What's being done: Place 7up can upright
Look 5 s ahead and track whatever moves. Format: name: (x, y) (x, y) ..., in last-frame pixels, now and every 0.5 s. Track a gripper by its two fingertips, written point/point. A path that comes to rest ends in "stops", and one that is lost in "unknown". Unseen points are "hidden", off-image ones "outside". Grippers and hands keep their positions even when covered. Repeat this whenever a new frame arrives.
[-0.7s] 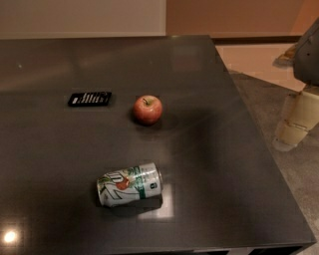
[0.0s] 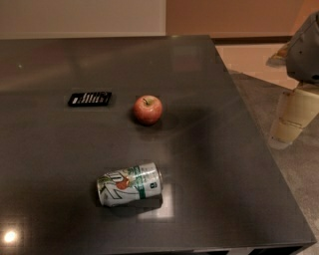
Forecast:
robot gripper: (277, 146)/(268, 63) (252, 153)/(238, 71) (228, 159)/(208, 80) (207, 173)/(190, 93) (187, 187)/(171, 106) (168, 201)/(154, 122) (153, 216)/(140, 142) (140, 224)/(129, 156) (132, 223)/(123, 164) (125, 216)/(119, 171) (120, 207)/(116, 170)

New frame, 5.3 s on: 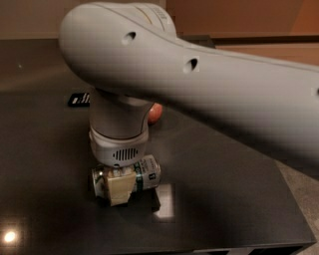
silver 7up can: (126, 177) (125, 168) (125, 160) (129, 157) (134, 157) (139, 157) (142, 158) (144, 157) (148, 156) (149, 157) (151, 157)
robot gripper: (118, 202)/(114, 167) (114, 191)/(109, 156) (110, 181)/(106, 147) (113, 176)/(111, 144) (118, 173)/(115, 141) (124, 171)/(121, 140) (128, 172)/(126, 140) (132, 170)/(130, 139) (136, 168)/(135, 138) (138, 169)/(137, 139) (140, 168)/(139, 139)

